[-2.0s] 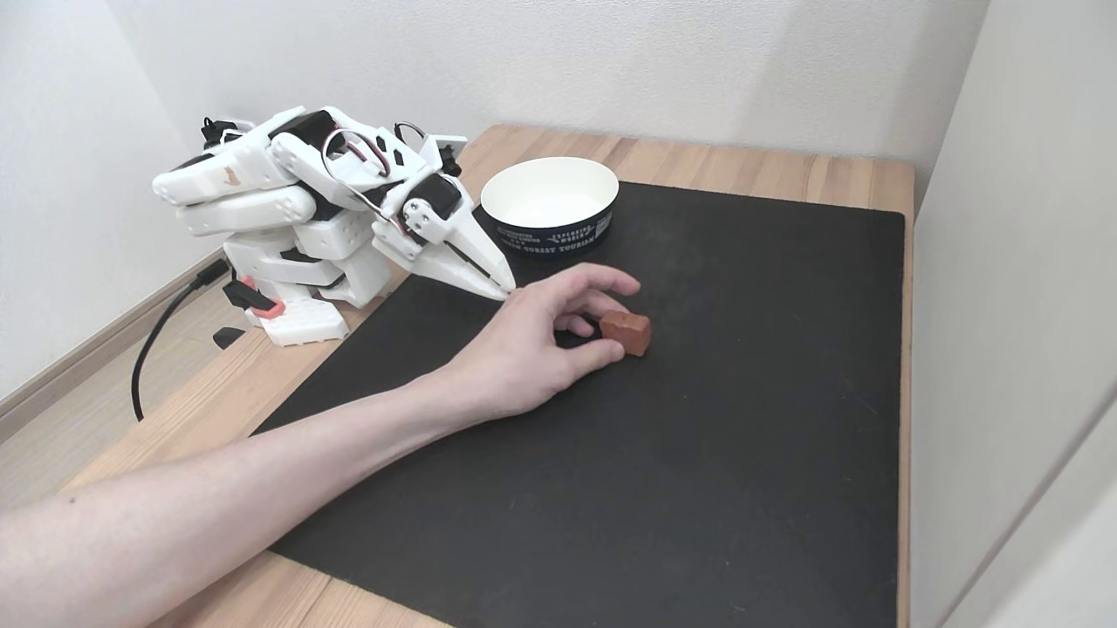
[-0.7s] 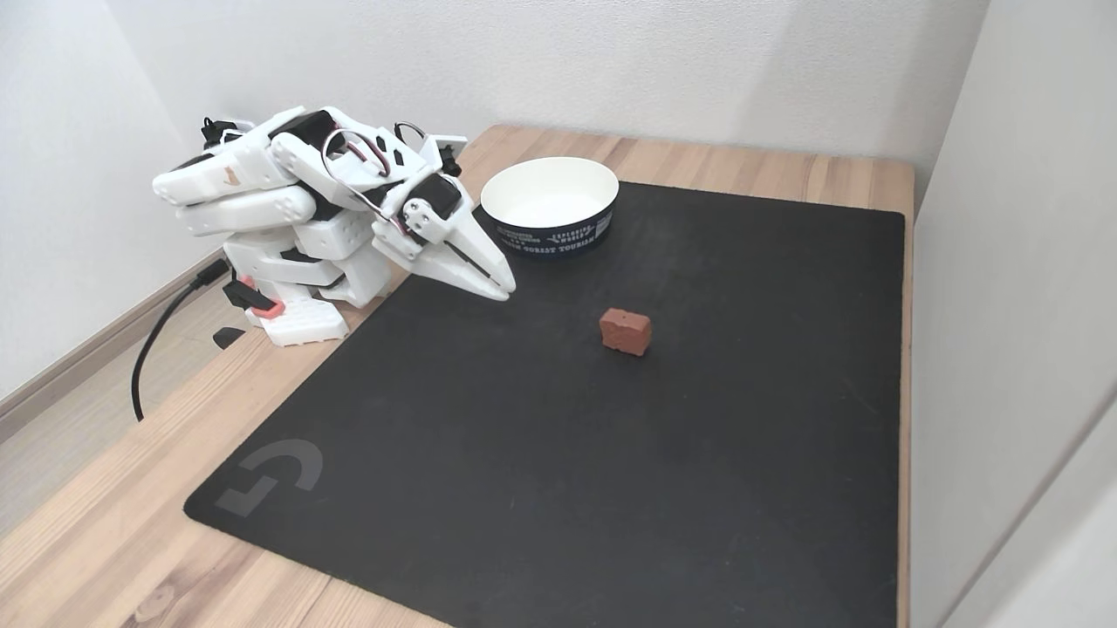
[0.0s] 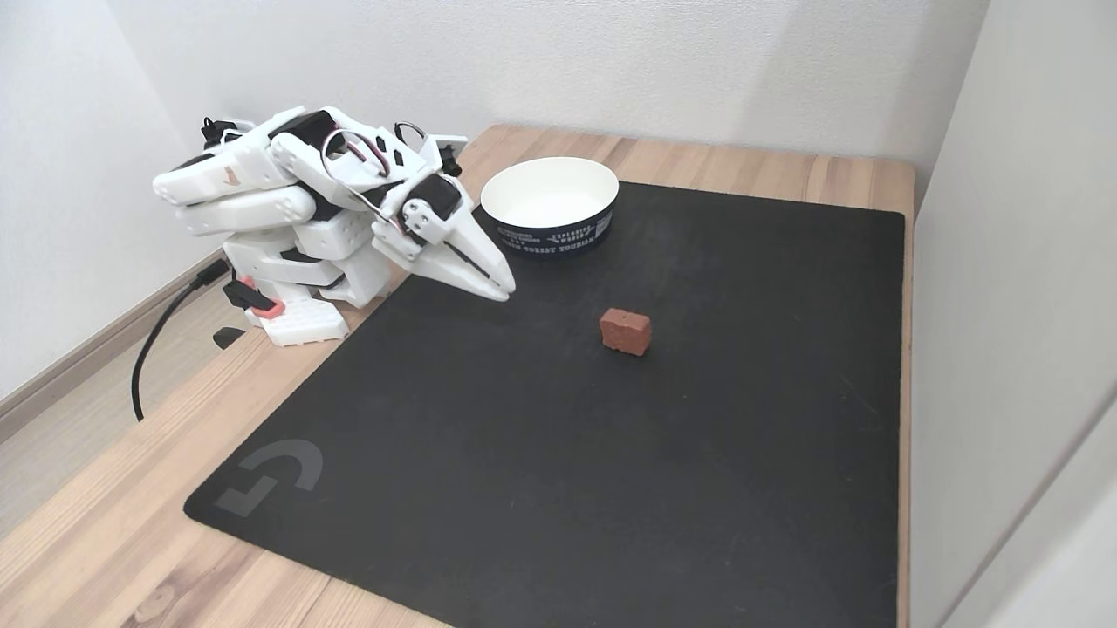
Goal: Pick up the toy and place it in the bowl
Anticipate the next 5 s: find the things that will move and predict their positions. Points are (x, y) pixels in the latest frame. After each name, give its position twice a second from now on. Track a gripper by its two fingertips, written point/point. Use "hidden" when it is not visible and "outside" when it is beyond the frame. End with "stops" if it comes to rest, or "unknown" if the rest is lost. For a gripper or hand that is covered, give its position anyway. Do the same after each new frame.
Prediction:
gripper: (508, 301)/(509, 300) (509, 300)/(509, 300) (501, 293)/(501, 293) (517, 248)/(517, 248) (570, 260)/(570, 260) (605, 275)/(606, 275) (607, 289)/(607, 289) (603, 297)/(603, 297) (608, 293)/(608, 294) (616, 291)/(616, 291) (619, 296)/(611, 306)

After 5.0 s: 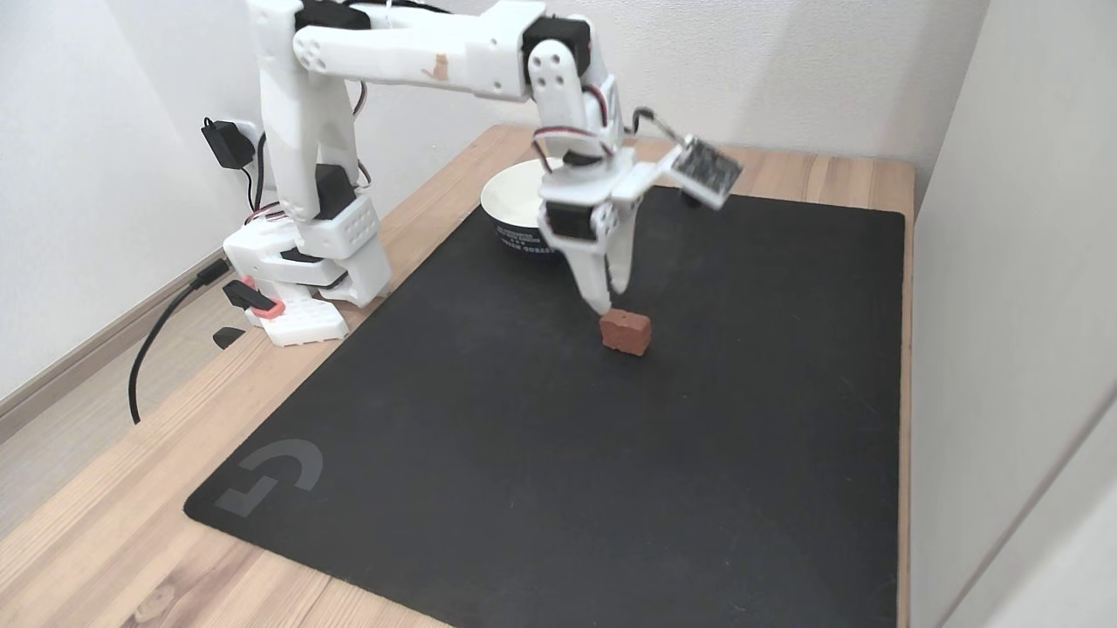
reddish-brown toy block: (625, 331) (625, 331) (625, 331) (625, 331) (625, 331) (628, 327) (673, 235) (633, 126) (565, 131) (536, 183) (520, 213)
gripper: (619, 296)/(611, 306) (646, 287)/(632, 309) (639, 302)/(624, 324) (619, 335)/(604, 356) (632, 340)/(617, 362) (632, 340)/(629, 344) (684, 265)/(683, 269) (659, 134)/(660, 137) (582, 134)/(583, 137) (549, 187)/(550, 191) (557, 182)/(559, 196)

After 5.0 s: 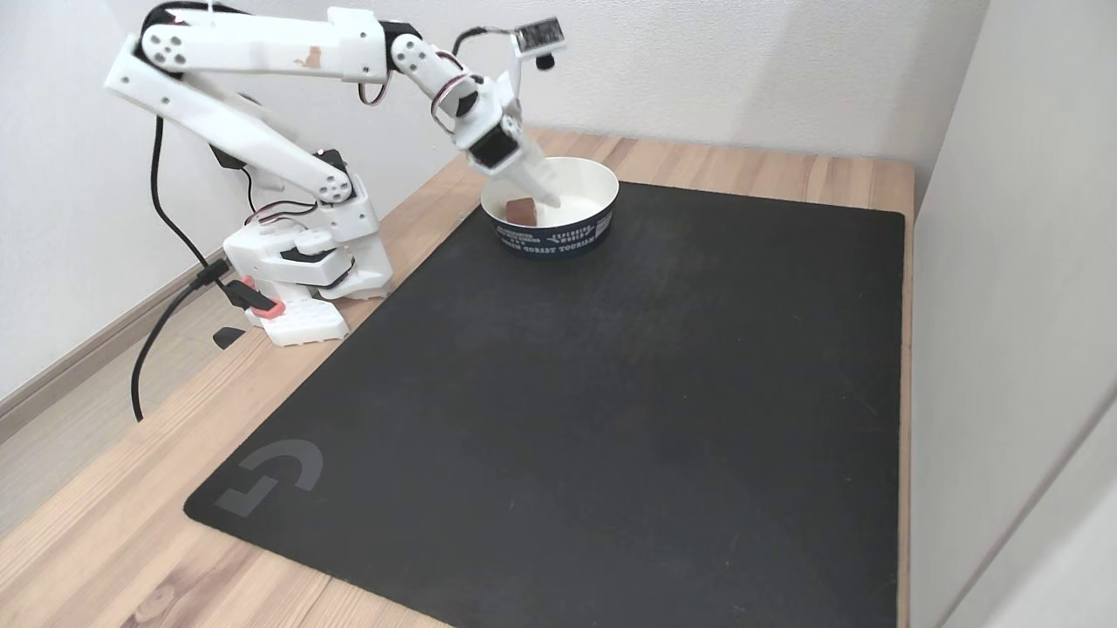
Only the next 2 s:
gripper: (557, 182)/(559, 196) (590, 152)/(590, 152) (547, 234)/(547, 234) (507, 295)/(507, 294) (497, 306)/(497, 306)

